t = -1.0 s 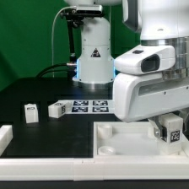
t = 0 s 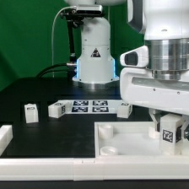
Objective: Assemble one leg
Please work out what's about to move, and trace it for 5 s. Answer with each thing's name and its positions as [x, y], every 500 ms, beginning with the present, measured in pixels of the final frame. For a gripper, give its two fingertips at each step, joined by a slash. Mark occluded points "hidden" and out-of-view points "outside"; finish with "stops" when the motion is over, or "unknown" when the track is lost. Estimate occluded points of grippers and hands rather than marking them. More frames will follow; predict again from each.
gripper: [164, 132]/[179, 136] [167, 132]/[178, 137] [157, 130]/outside [152, 133]/outside [153, 134]/[184, 128] [161, 133]/[175, 130] [163, 132]/[180, 131] [164, 131]/[180, 133] [168, 129]/[179, 134] [162, 127]/outside [156, 130]/outside

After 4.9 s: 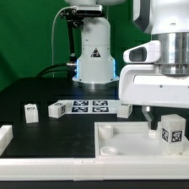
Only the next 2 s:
white tagged table leg: [173, 135] [172, 135] [172, 135] [170, 135] [161, 134]
white square tabletop: [142, 144] [142, 144] [142, 144] [140, 144] [130, 141]
gripper: [157, 130]/outside [155, 133]/outside [162, 133]/[181, 131] [164, 132]/[181, 132] [153, 129]/[169, 133]

